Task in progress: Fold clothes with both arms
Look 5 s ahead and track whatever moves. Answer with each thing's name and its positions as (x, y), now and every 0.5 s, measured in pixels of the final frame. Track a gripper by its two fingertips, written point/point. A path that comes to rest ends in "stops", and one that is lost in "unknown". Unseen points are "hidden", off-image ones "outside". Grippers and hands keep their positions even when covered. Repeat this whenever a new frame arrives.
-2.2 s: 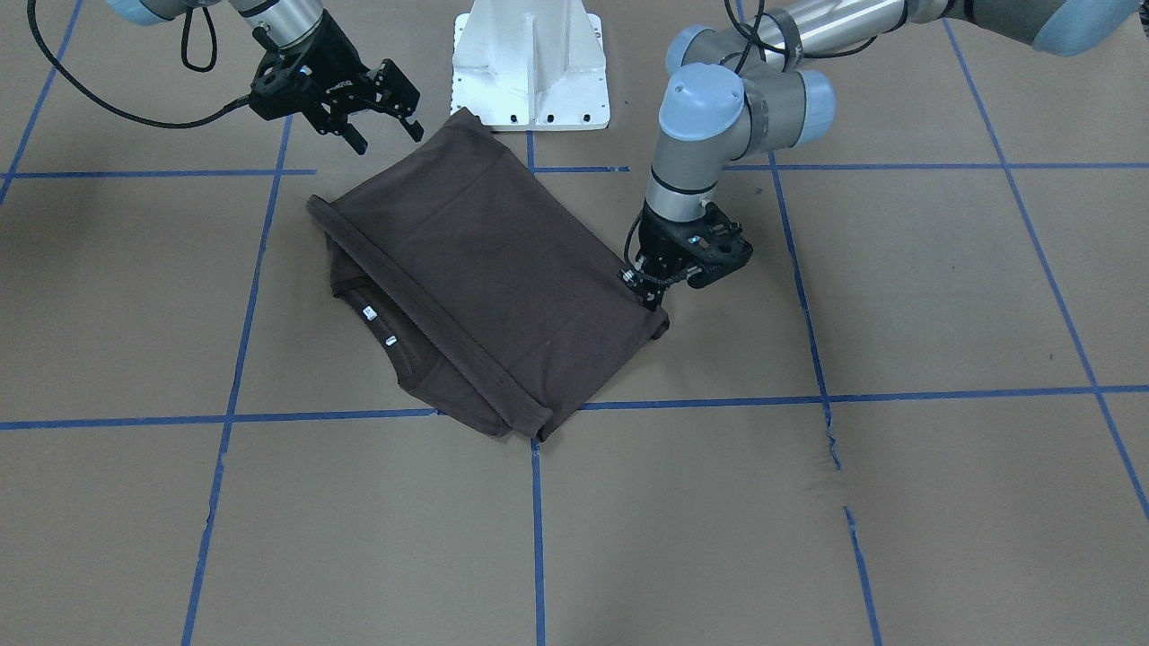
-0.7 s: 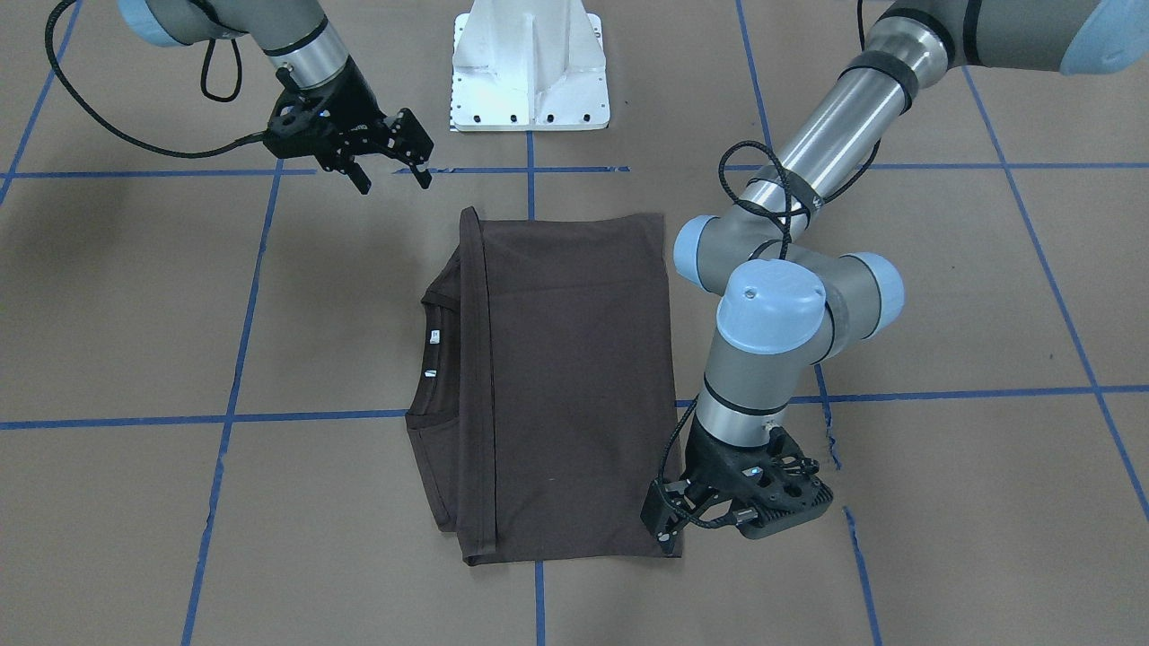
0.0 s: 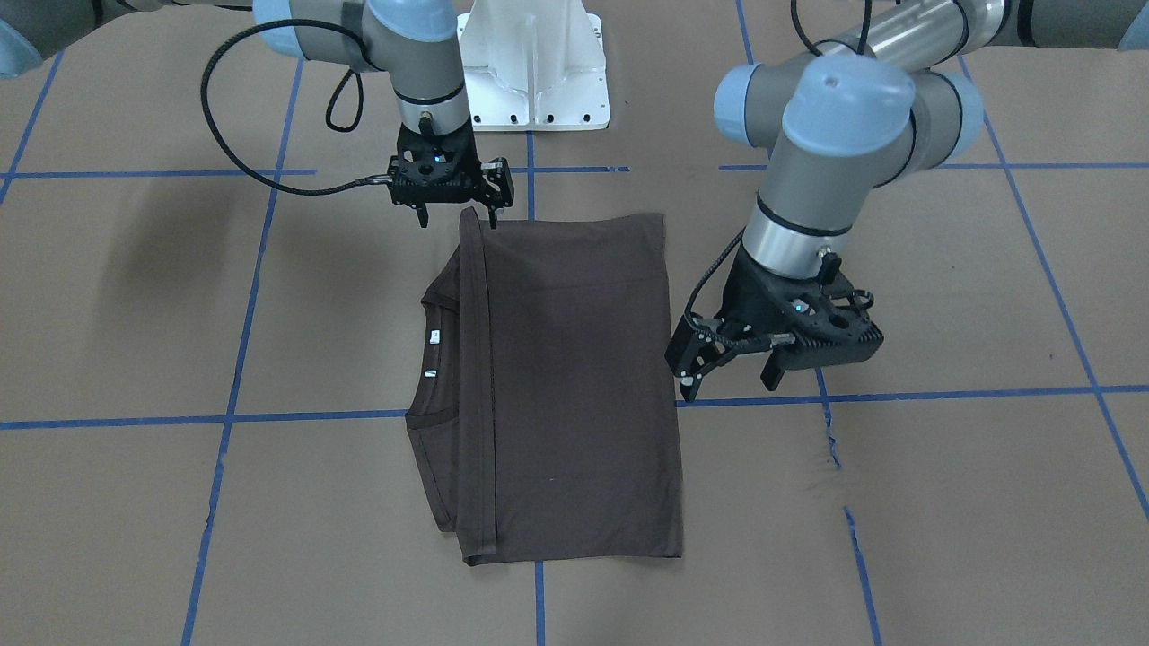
robot's left gripper: (761, 374)/(685, 383) (756, 347)/(680, 353) stops
robot's right gripper: (496, 233)/(433, 232) (495, 246)/(434, 244) (495, 245)/(436, 244) (491, 246)/(432, 245) (486, 247)/(427, 245) (479, 247)/(420, 244) (469, 248)/(410, 244) (450, 253)/(391, 247) (431, 268)/(369, 263) (477, 274)/(415, 272) (487, 285)/(427, 283)

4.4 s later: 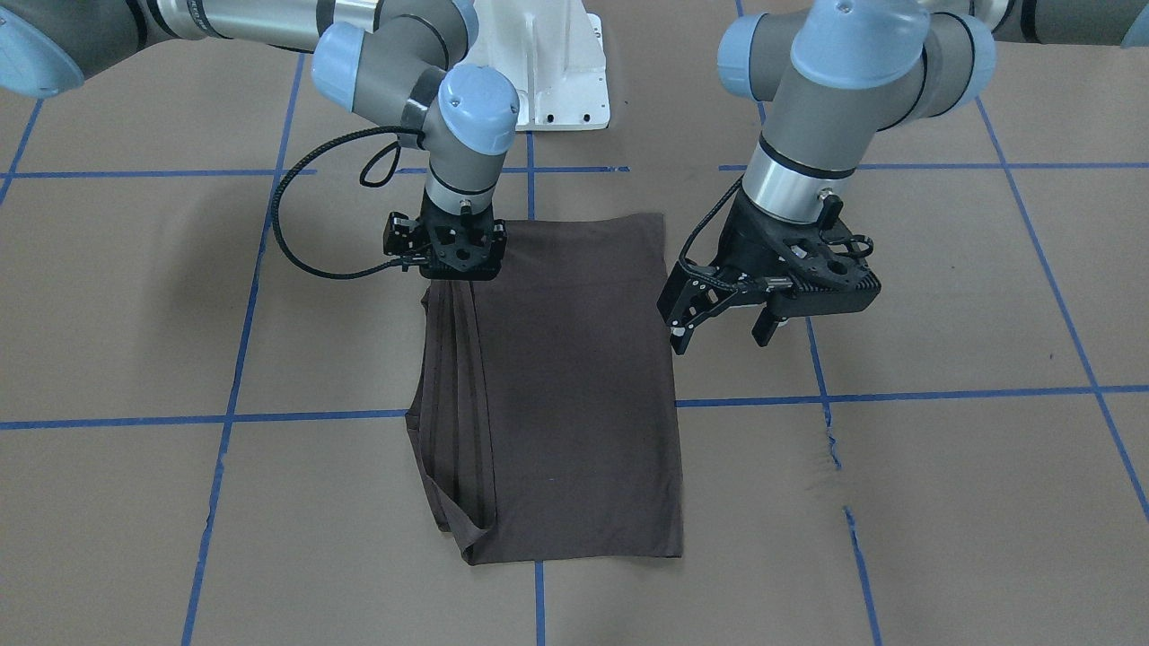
robot's left gripper: (754, 344)/(678, 351) (754, 344)/(678, 350) (753, 343)/(677, 348) (752, 340)/(675, 345) (749, 340)/(672, 345) (741, 328)/(665, 332) (739, 323)/(663, 327) (744, 325)/(670, 329) (744, 324)/(669, 328) (743, 323)/(669, 328) (696, 275)/(637, 285)
robot's right gripper: (471, 271)/(408, 269) (489, 285)/(428, 283) (475, 286)/(415, 284) (460, 293)/(399, 289) (428, 306)/(366, 300) (445, 314)/(380, 311) (462, 377)/(397, 377) (456, 422)/(389, 424) (426, 451)/(355, 454) (427, 468)/(353, 474) (446, 420)/(370, 431)

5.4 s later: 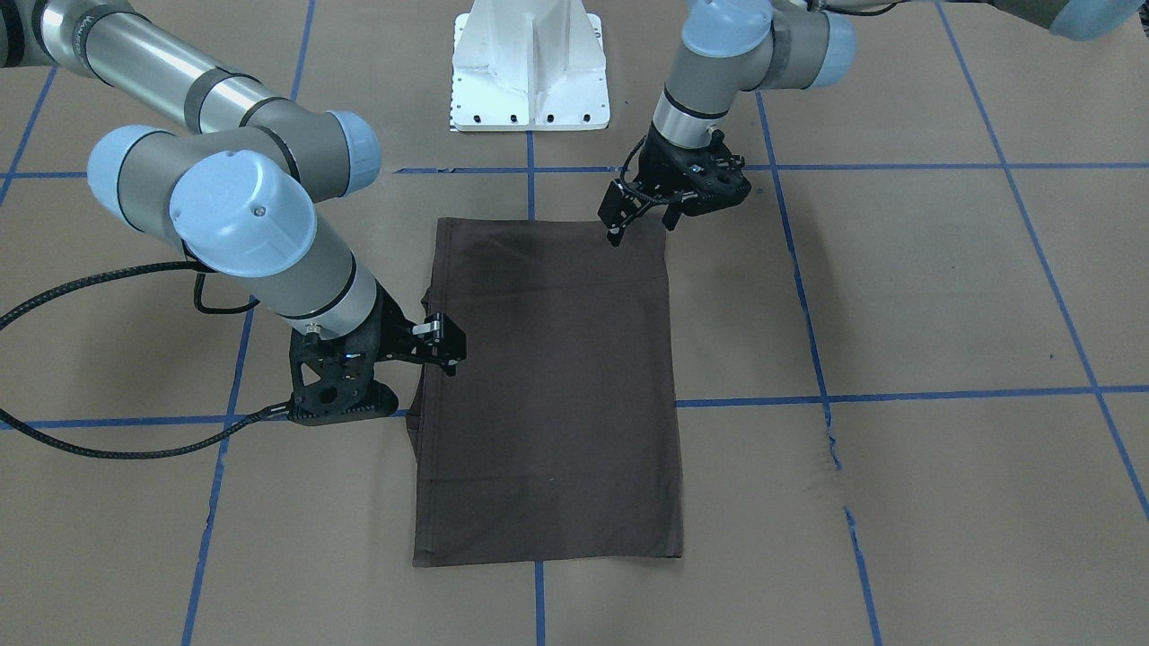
robot's left gripper: (665, 231)/(613, 245) (680, 224)/(636, 240) (683, 225)/(641, 240) (674, 226)/(639, 239) (668, 227)/(637, 238) (669, 228)/(638, 239) (662, 230)/(640, 237) (645, 228)/(644, 228) (635, 217)/(634, 217) stops
robot's right gripper: (450, 370)/(375, 381) (470, 348)/(396, 357) (479, 341)/(406, 349) (479, 341)/(406, 349) (477, 341)/(404, 349) (476, 341)/(403, 349) (477, 338)/(404, 347) (473, 339)/(401, 347) (478, 310)/(410, 309) (508, 251)/(456, 231) (509, 235)/(468, 205)

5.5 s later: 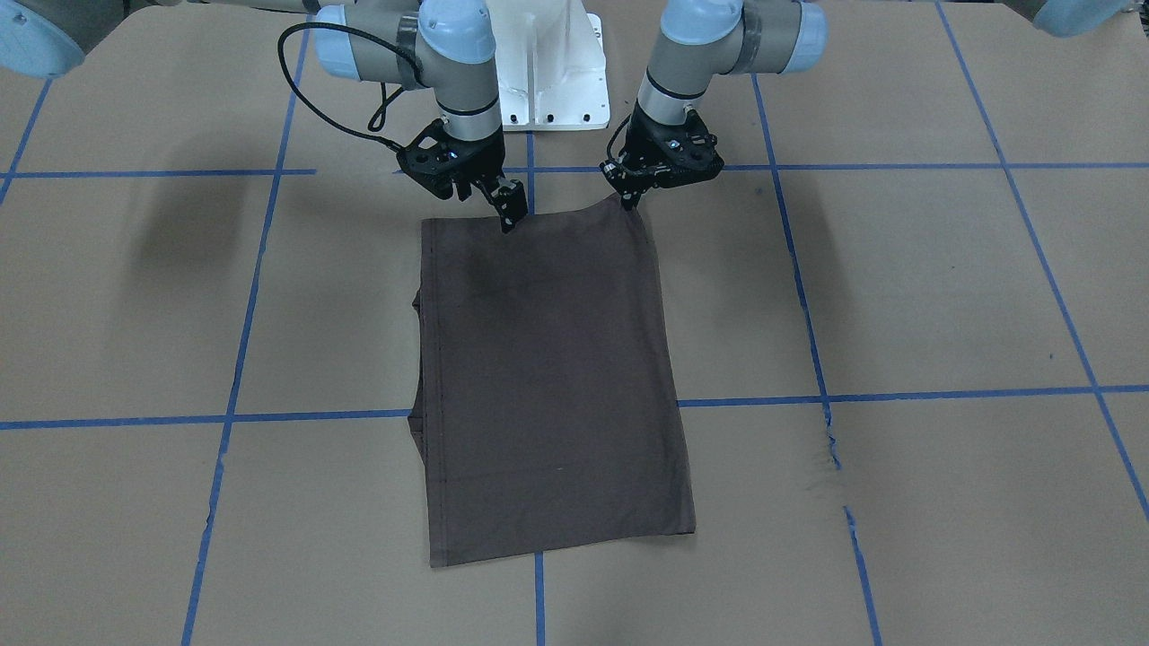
dark brown T-shirt: (549, 384) (549, 384) (549, 384) (548, 382) (548, 381) (548, 379) (548, 377) (553, 336) (560, 290) (565, 314) (570, 340)
robot's left gripper: (627, 209)/(626, 209) (626, 209)/(625, 209) (626, 208)/(625, 209) (626, 208)/(625, 208) (626, 208)/(625, 209) (626, 208)/(625, 209) (626, 205)/(625, 205) (617, 155)/(617, 155) (613, 113)/(612, 113) (634, 158)/(633, 158) (656, 234)/(655, 234)
robot's right gripper: (508, 231)/(468, 202) (507, 237)/(467, 208) (504, 241)/(465, 212) (506, 242)/(468, 213) (500, 242)/(478, 225) (491, 238)/(488, 236) (498, 236)/(495, 234) (501, 194)/(498, 192) (505, 170)/(503, 168) (509, 228)/(507, 226) (528, 303)/(525, 301)

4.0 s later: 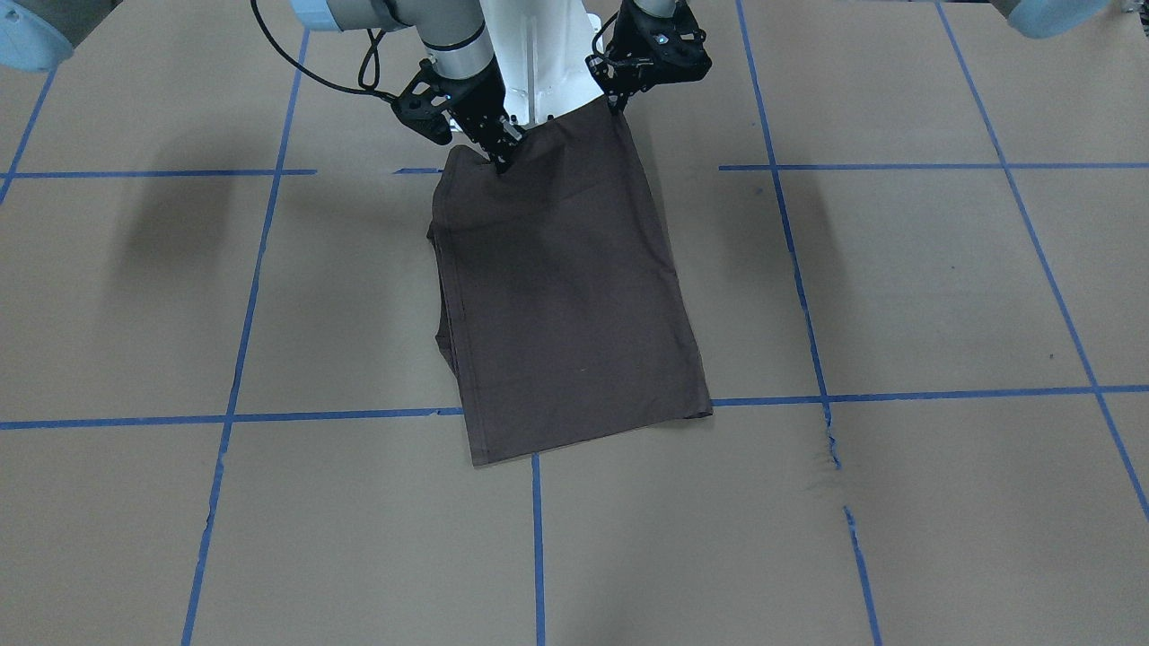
dark brown T-shirt: (560, 289) (565, 315) (570, 341) (573, 359) (573, 371) (573, 383) stops
robot's left gripper: (614, 114)/(613, 114) (635, 159)/(634, 160) (656, 235)/(655, 235) (656, 267)/(655, 268) (694, 385)/(688, 389) (816, 451)/(765, 483) (877, 441)/(814, 466) (1122, 411)/(1040, 416) outside outside outside
robot's right gripper: (505, 171)/(502, 169) (510, 230)/(507, 228) (528, 305)/(525, 302) (529, 322)/(526, 320) (548, 427)/(541, 419) (525, 502)/(486, 463) (373, 547)/(314, 501) outside outside outside outside

